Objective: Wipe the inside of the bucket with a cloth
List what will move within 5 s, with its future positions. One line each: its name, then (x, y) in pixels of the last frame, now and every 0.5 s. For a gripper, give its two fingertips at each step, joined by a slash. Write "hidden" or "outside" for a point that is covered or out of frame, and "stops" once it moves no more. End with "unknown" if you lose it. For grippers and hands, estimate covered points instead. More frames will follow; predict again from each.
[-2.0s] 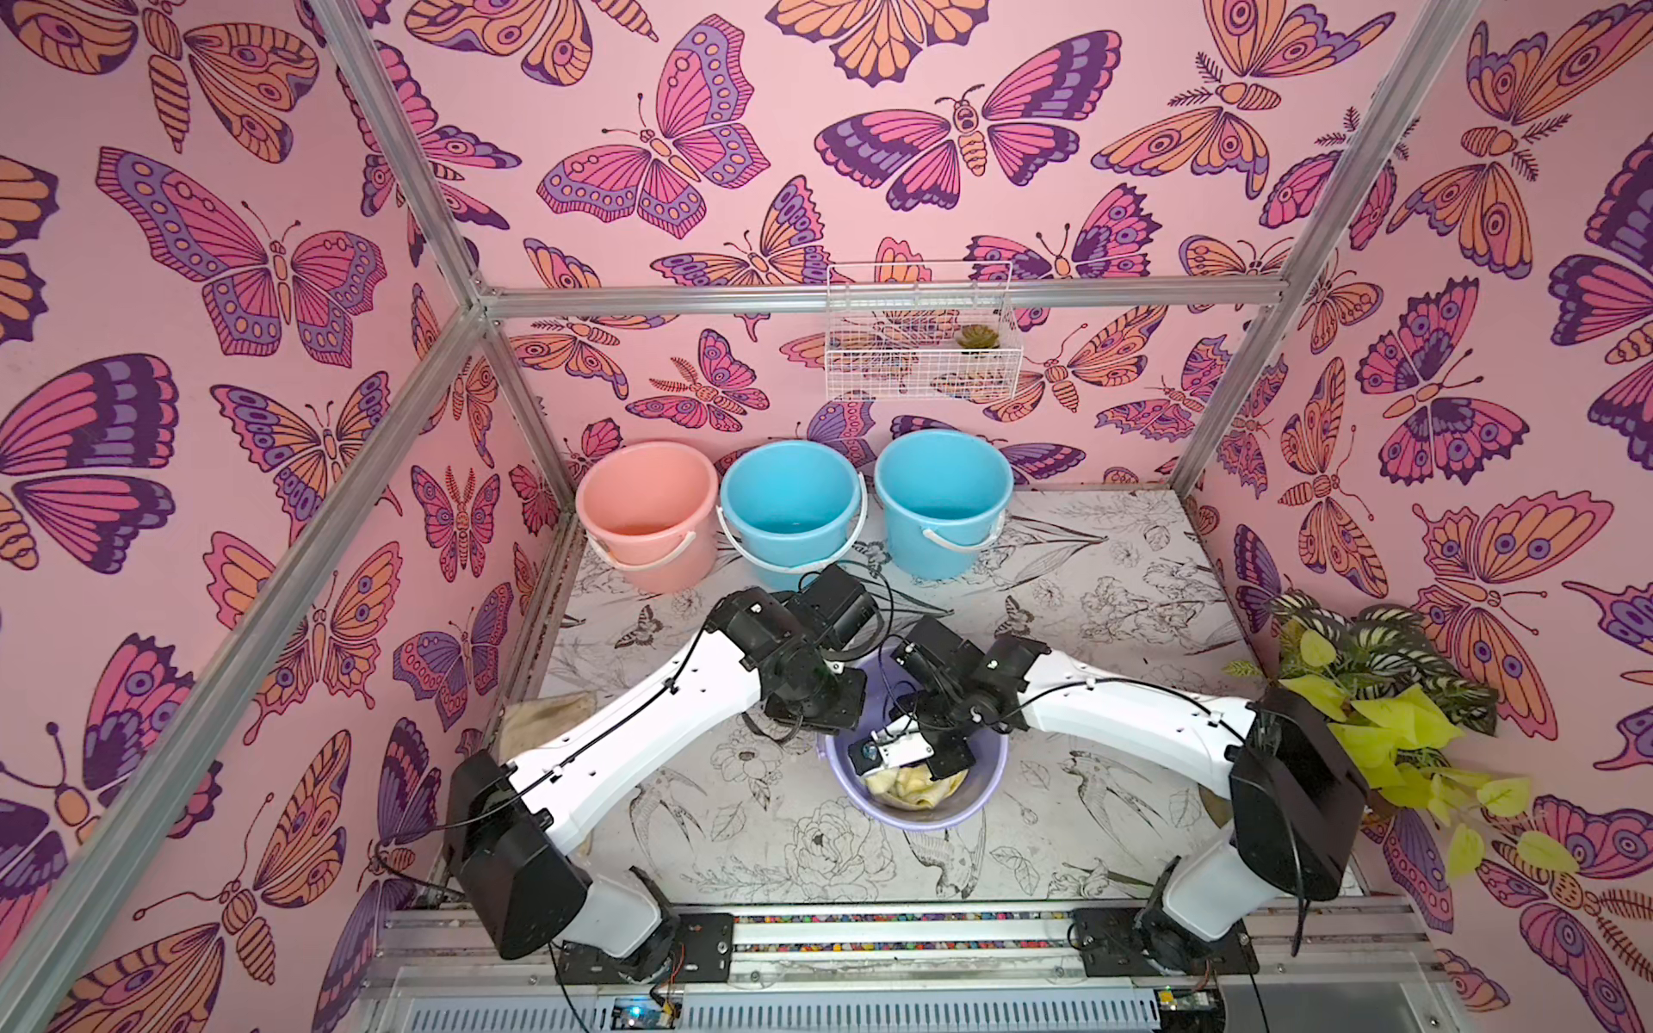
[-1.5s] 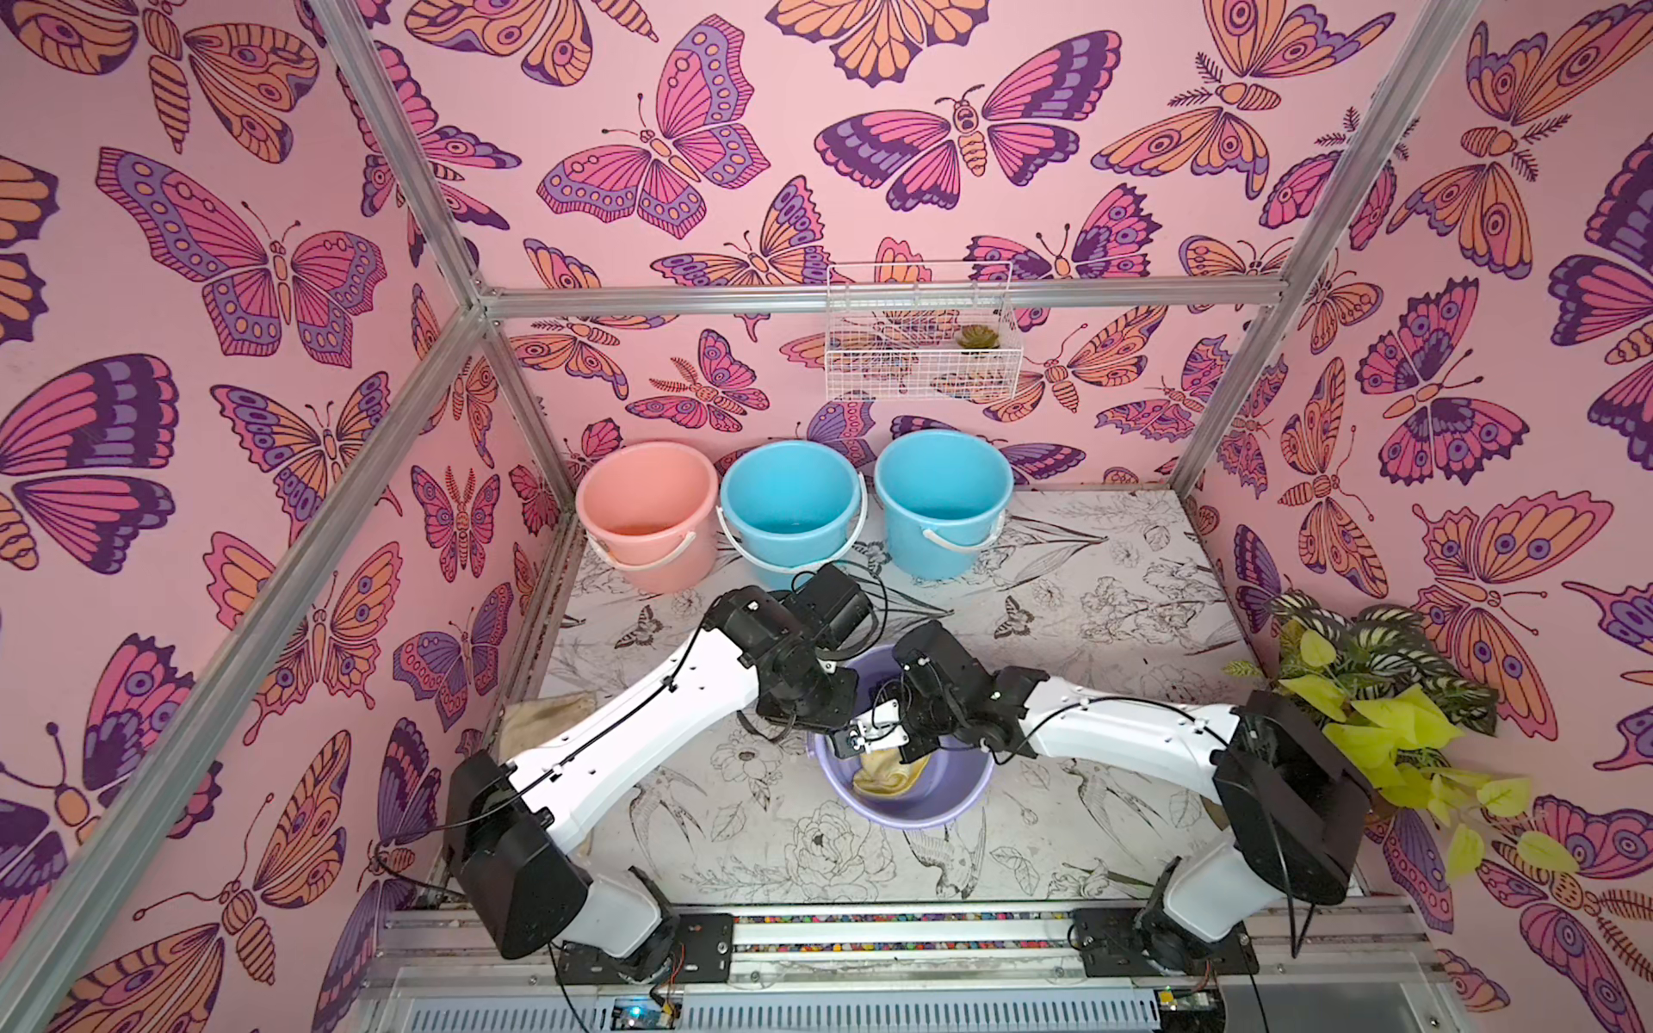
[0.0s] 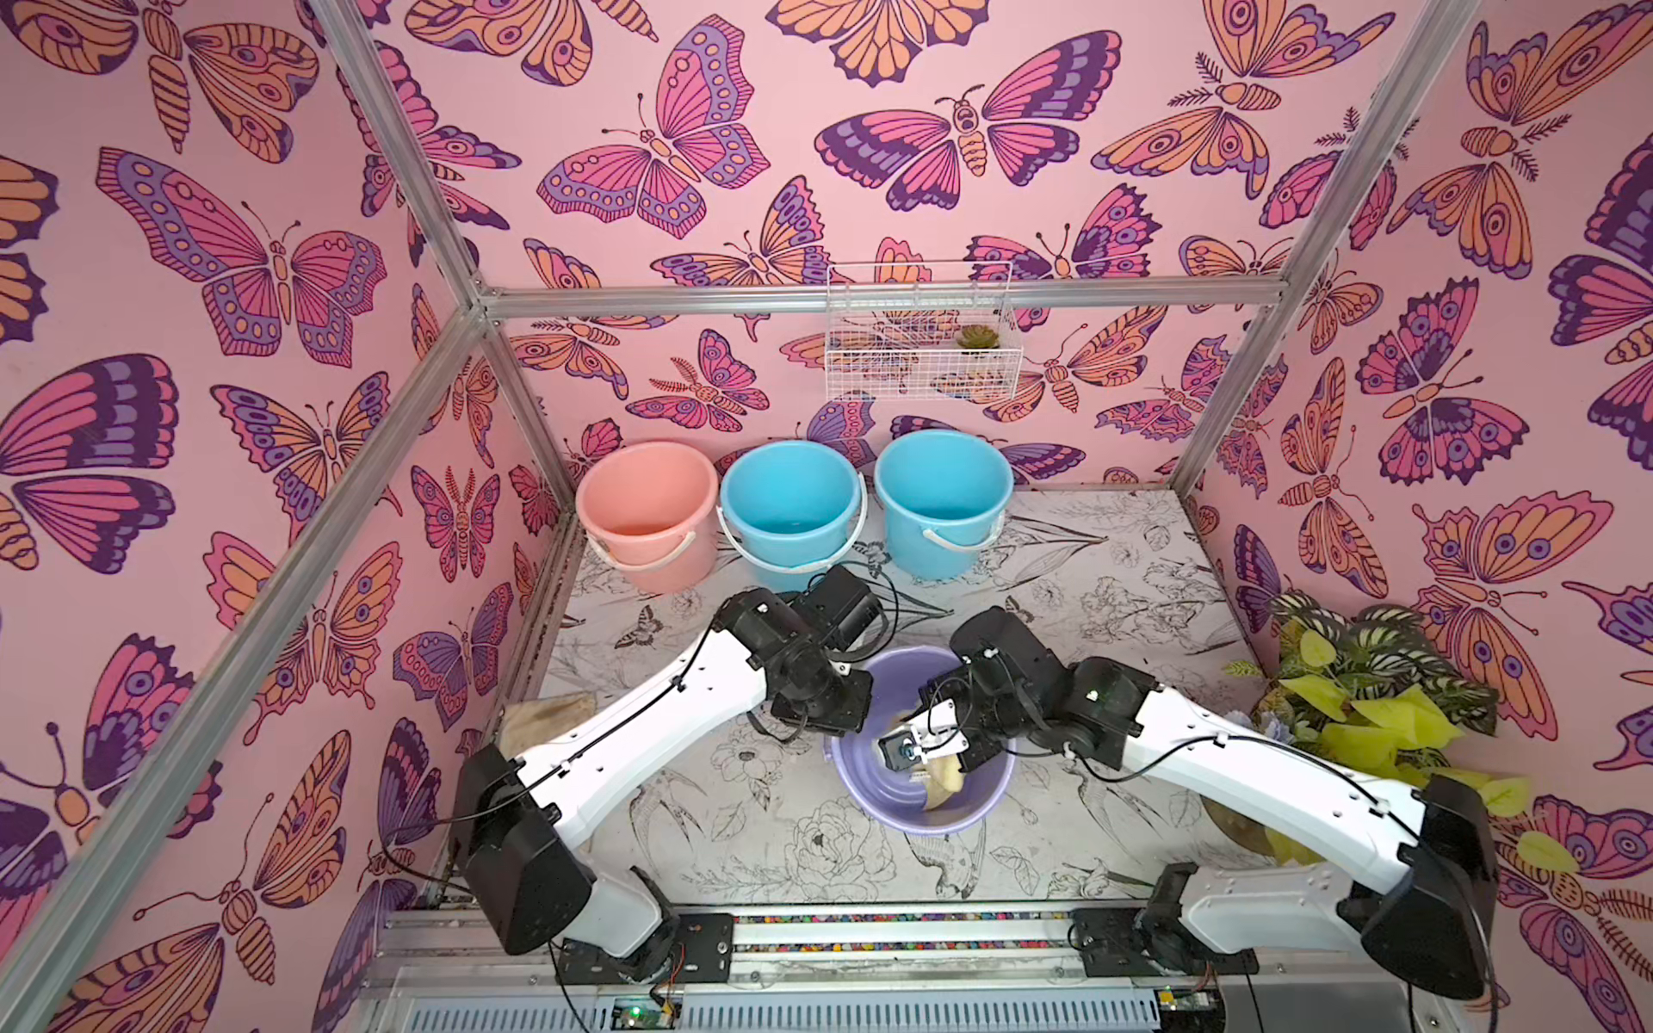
yellow cloth: (940, 770) (911, 718) (886, 712) (888, 740) (912, 757) (938, 718) (958, 759) (938, 772) (937, 779) (961, 771) (968, 779)
robot's right gripper: (907, 729)/(905, 724) (896, 661)/(894, 657) (877, 693)/(874, 690) (876, 717)/(873, 714) (882, 721)/(880, 718) (925, 686)/(923, 682) (939, 701)/(936, 697) (910, 738)/(907, 734) (905, 737)/(903, 734) (938, 710)/(935, 705) (974, 738)/(971, 733)

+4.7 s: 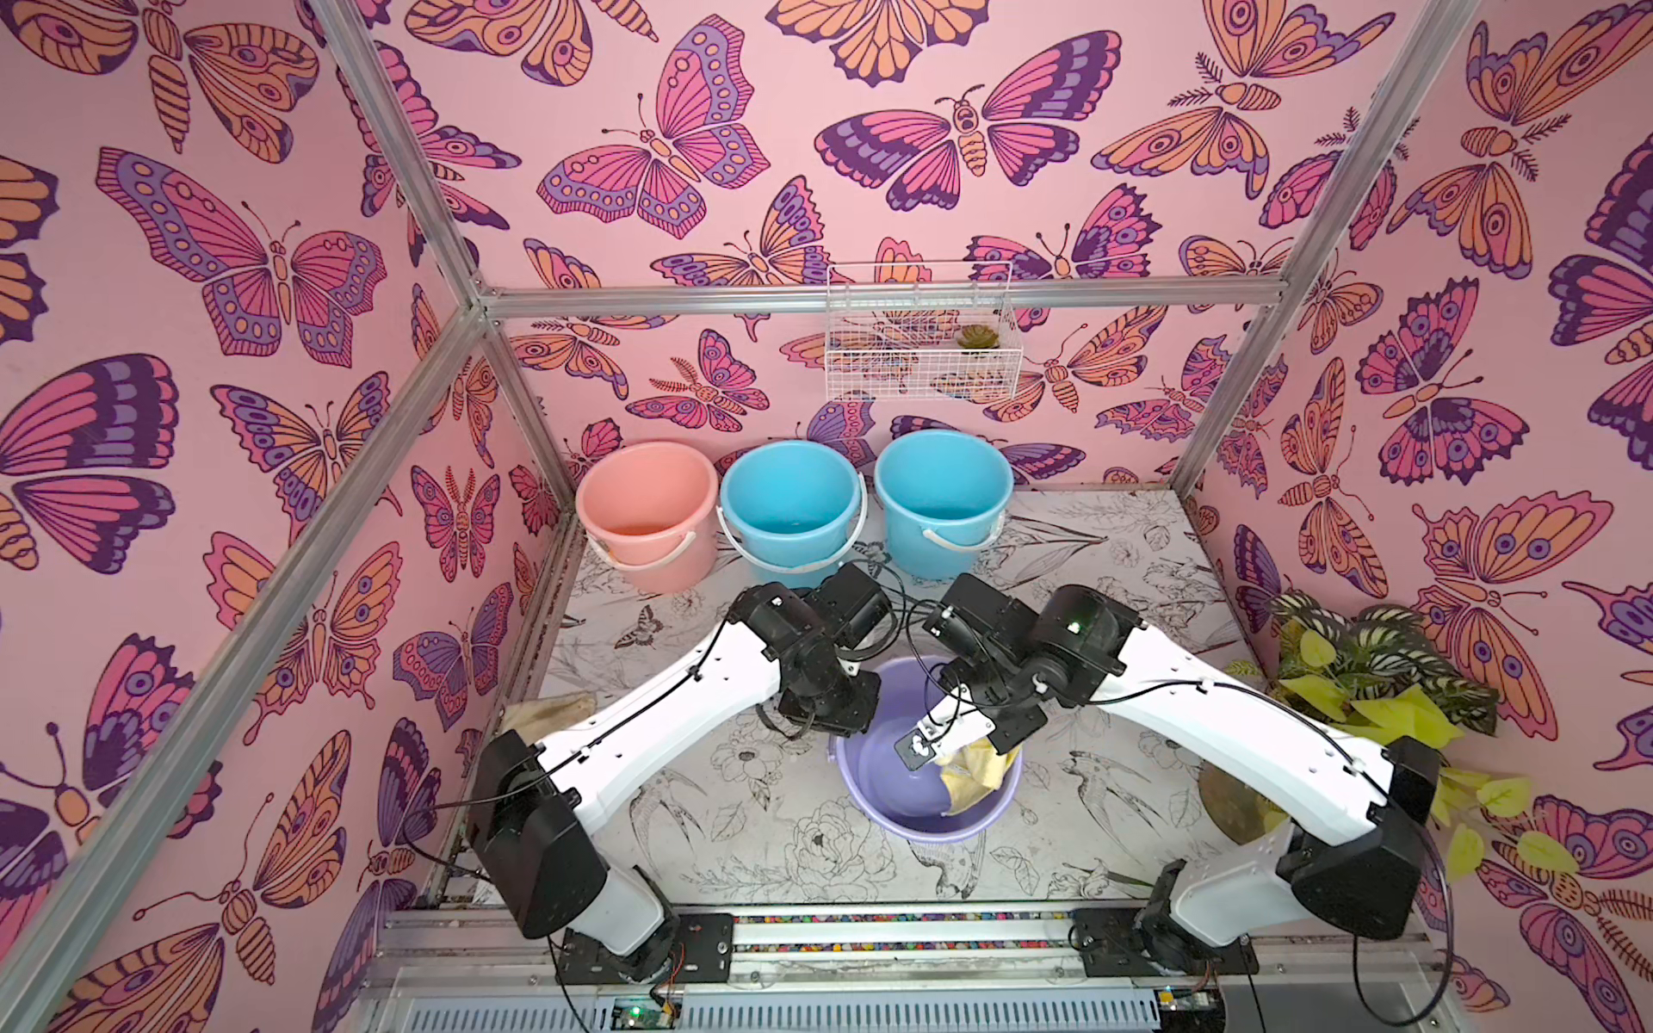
yellow cloth: (971, 767) (965, 786) (945, 798) (939, 795) (935, 790) (934, 768) (938, 775) (933, 782) (929, 779) (917, 772) (912, 767)
robot's right gripper: (963, 721)/(960, 716) (966, 753)/(963, 749) (945, 783)/(942, 779) (933, 793)/(930, 789) (926, 770)/(926, 765) (940, 765)/(944, 762) (933, 786)/(938, 784) (907, 787)/(911, 785) (921, 775)/(925, 774) (920, 792)/(925, 792) (908, 810)/(913, 810)

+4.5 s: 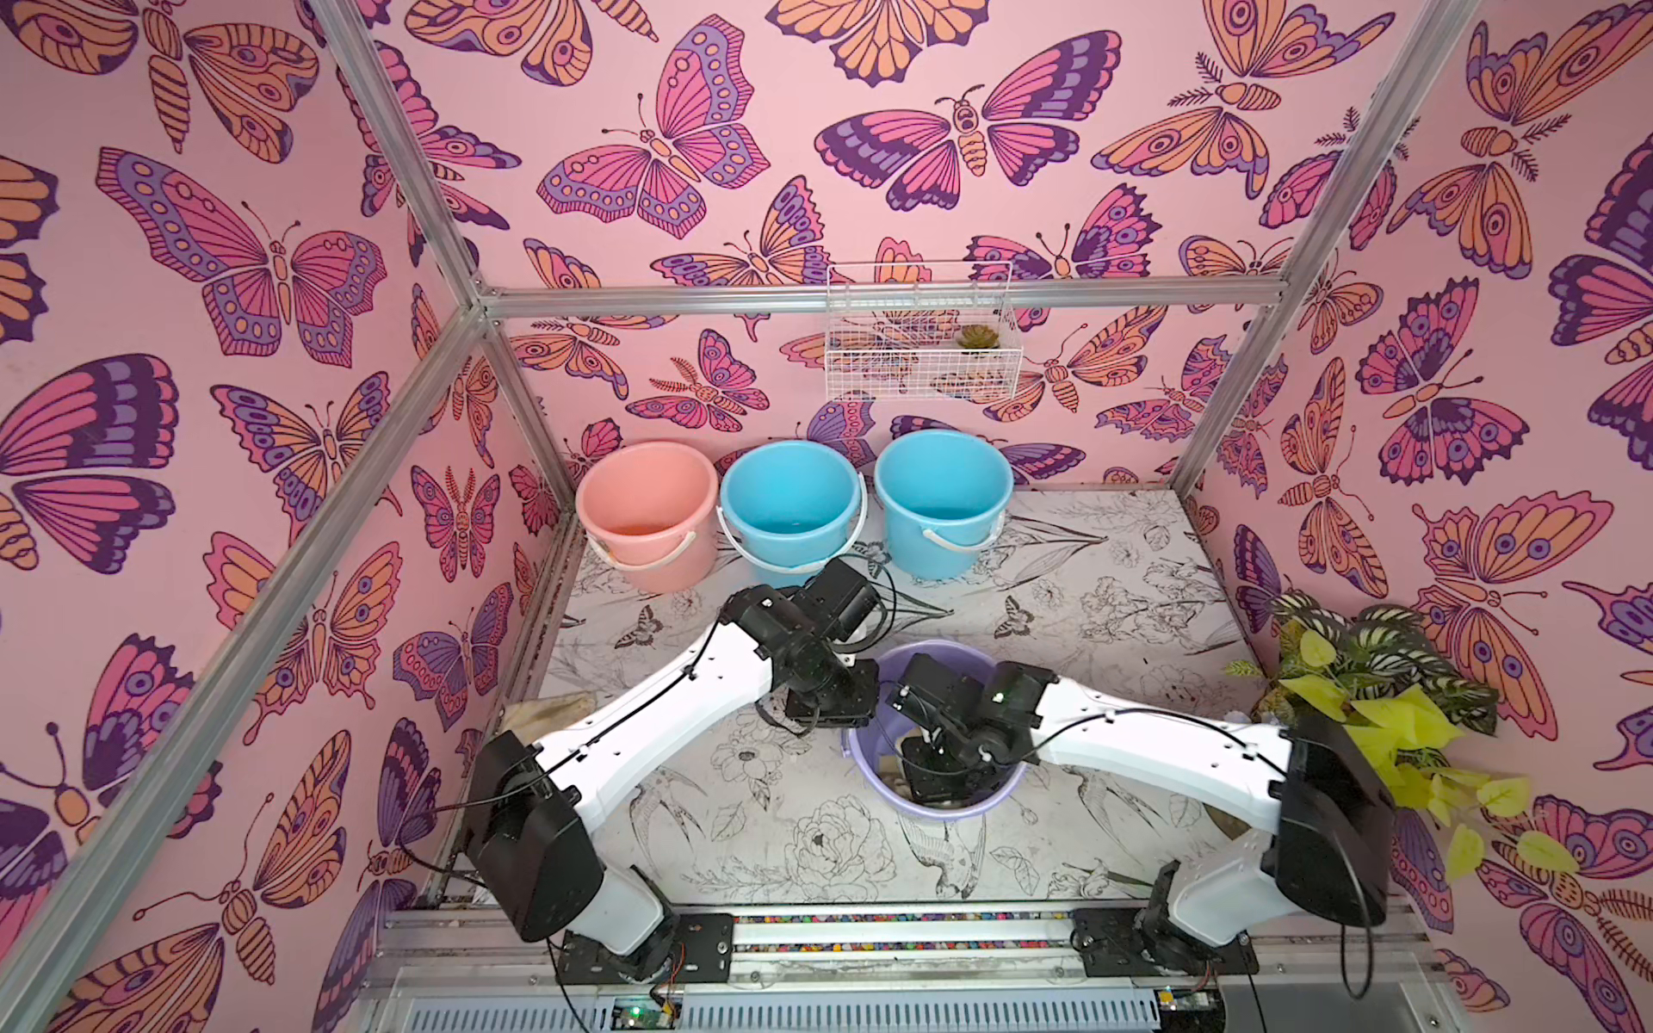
yellow cloth: (917, 772) (912, 767) (907, 752) (900, 730) (895, 731) (897, 741) (902, 739) (904, 718) (921, 713) (929, 722) (923, 729)
robot's right gripper: (920, 792)/(925, 792) (908, 810)/(913, 810) (901, 770)/(905, 771) (918, 723)/(921, 727) (886, 717)/(887, 722) (882, 751)/(883, 755) (882, 753)/(883, 757) (906, 715)/(908, 720) (901, 689)/(904, 686) (948, 693)/(947, 688) (916, 681)/(912, 678)

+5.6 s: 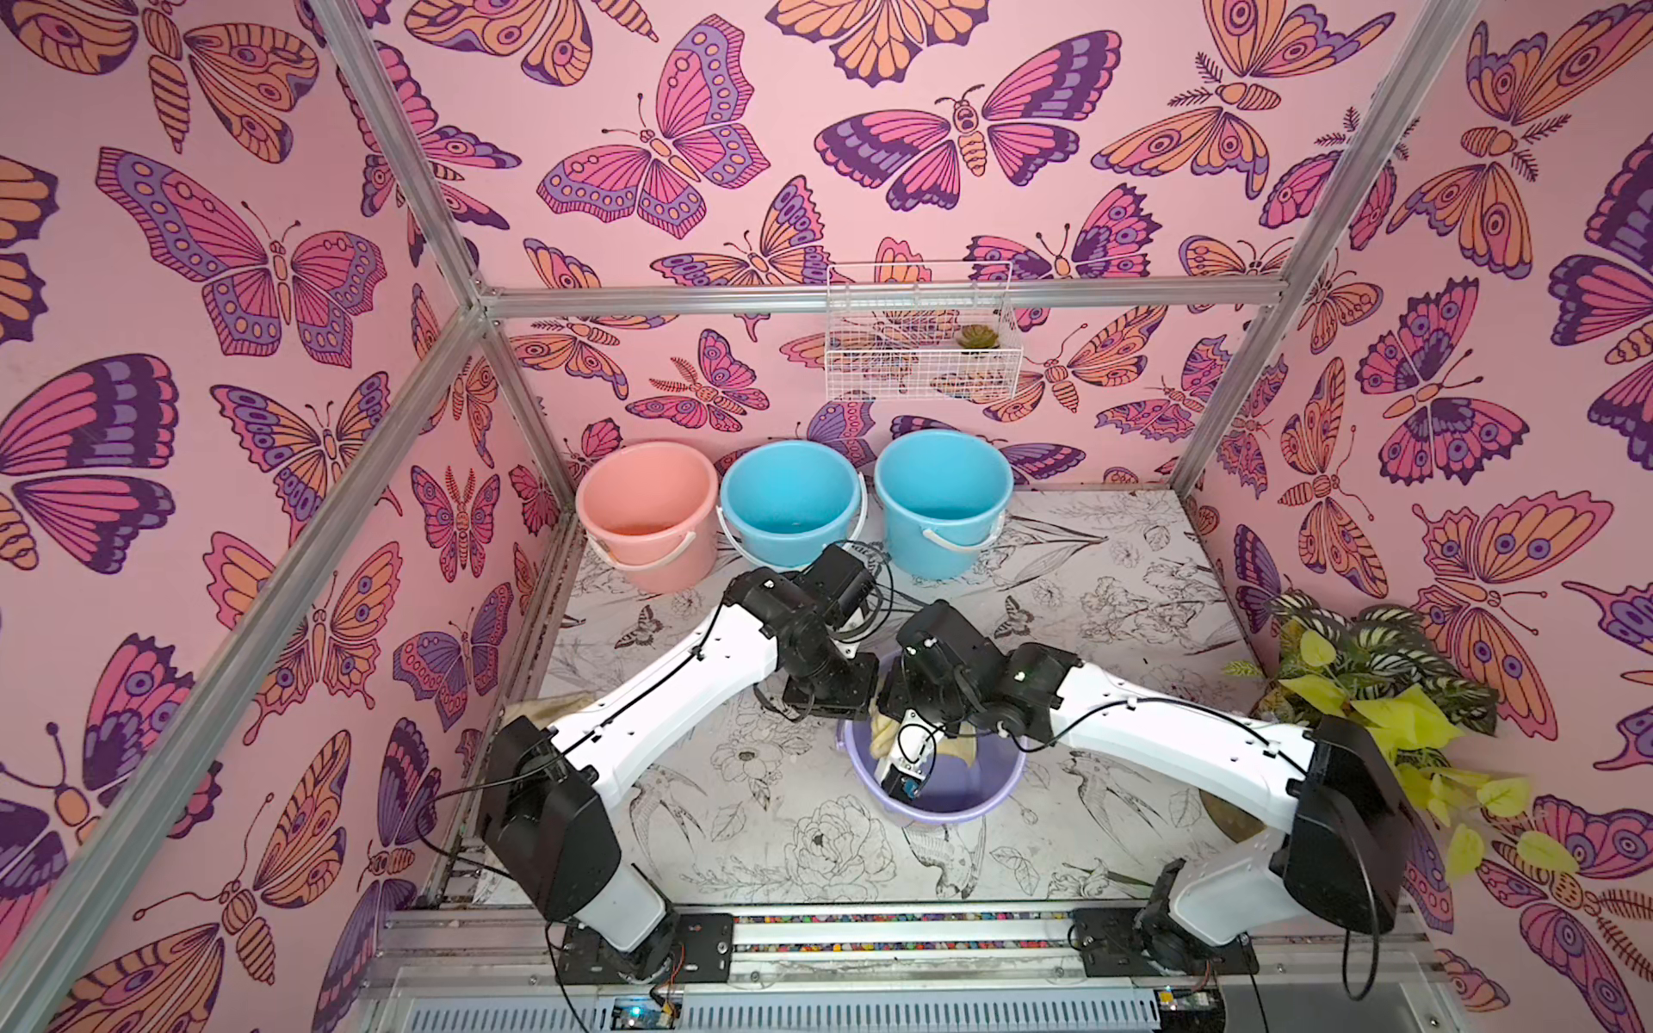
purple bucket: (935, 733) (926, 747) (927, 743) (929, 737) (931, 732) (931, 719) (926, 693) (920, 666) (916, 647) stops
yellow cloth: (917, 736) (928, 774) (925, 764) (929, 757) (939, 759) (949, 738) (958, 674) (967, 611) (977, 585) (989, 636) (1000, 687)
robot's left gripper: (861, 717)/(866, 717) (851, 728)/(857, 729) (851, 727)/(856, 728) (857, 713)/(862, 713) (856, 711)/(861, 712) (857, 709)/(863, 710) (861, 703)/(866, 704) (860, 670)/(865, 670) (842, 635)/(847, 634) (825, 629)/(849, 625) (760, 626)/(829, 618)
robot's right gripper: (883, 702)/(879, 700) (880, 750)/(876, 748) (880, 743)/(876, 740) (902, 690)/(898, 687) (941, 711)/(937, 707) (926, 734)/(923, 731) (923, 716)/(921, 712) (937, 621)/(938, 616) (1007, 534)/(1011, 530) (1048, 582)/(1053, 579) (1000, 671)/(1052, 659)

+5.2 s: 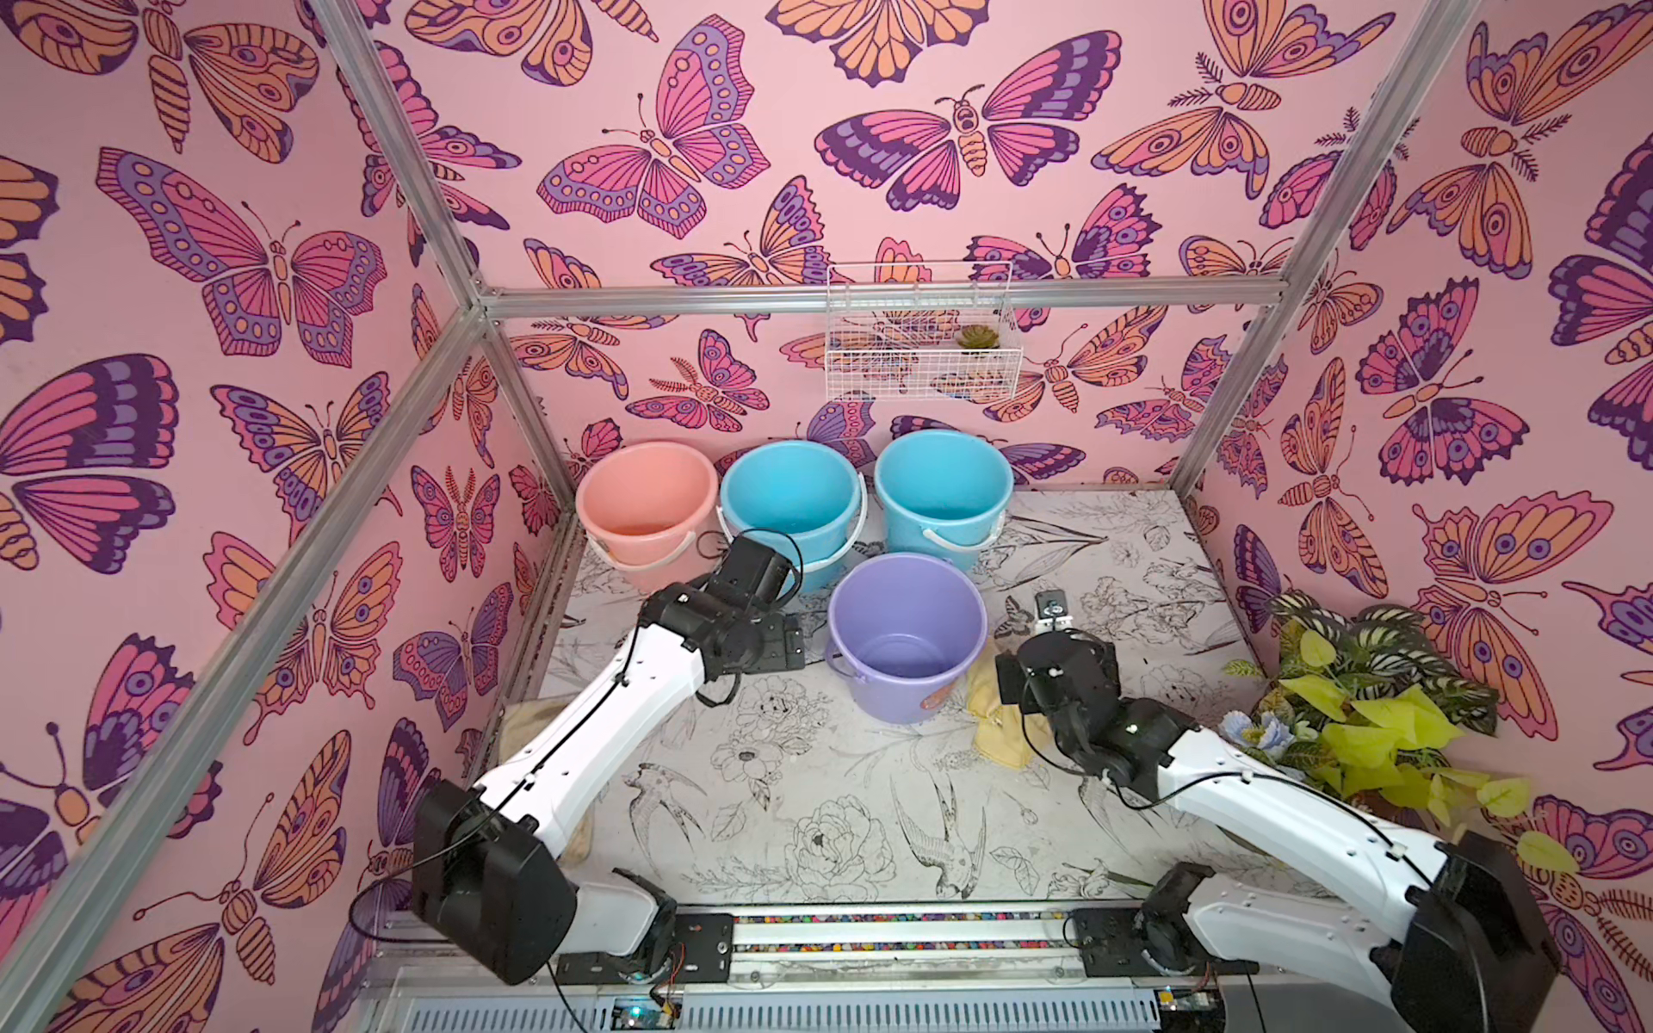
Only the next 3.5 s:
robot's left gripper: (719, 654)/(789, 647) (628, 681)/(697, 666) (573, 687)/(637, 660) (555, 685)/(613, 650) (553, 680)/(611, 644) (634, 641)/(696, 633) (640, 639)/(702, 633) unknown
robot's right gripper: (1009, 654)/(1080, 646) (1097, 634)/(1171, 640) (1083, 639)/(1151, 645) (1071, 632)/(1134, 634) stops

